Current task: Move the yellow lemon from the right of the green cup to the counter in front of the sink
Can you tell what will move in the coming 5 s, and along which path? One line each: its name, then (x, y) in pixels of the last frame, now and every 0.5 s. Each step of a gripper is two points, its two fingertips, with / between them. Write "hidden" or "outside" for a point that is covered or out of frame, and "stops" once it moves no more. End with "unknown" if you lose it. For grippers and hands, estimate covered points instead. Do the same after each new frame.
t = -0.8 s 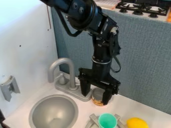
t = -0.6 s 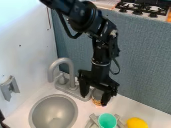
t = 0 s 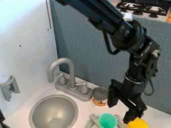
yellow lemon: (138, 125) (138, 125) (138, 125) (138, 125) (137, 125) (137, 125) (136, 126) (131, 113) (113, 106) (82, 108) (68, 122)
black robot gripper: (110, 107)/(125, 123) (120, 108)/(130, 127) (126, 110)/(134, 127) (131, 113)/(137, 127) (130, 116)/(137, 127) (128, 119)/(135, 127) (125, 123)/(134, 127) (117, 112)/(128, 124) (98, 106)/(112, 120) (68, 108)/(84, 118) (54, 124)/(70, 127)

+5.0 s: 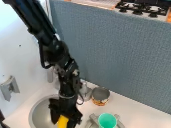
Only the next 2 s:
yellow lemon: (68, 122) (66, 126) (64, 127) stops
black robot gripper: (54, 124)/(70, 127) (54, 126)/(70, 127) (53, 127)/(71, 127) (53, 127)/(72, 127) (57, 126)/(75, 127)

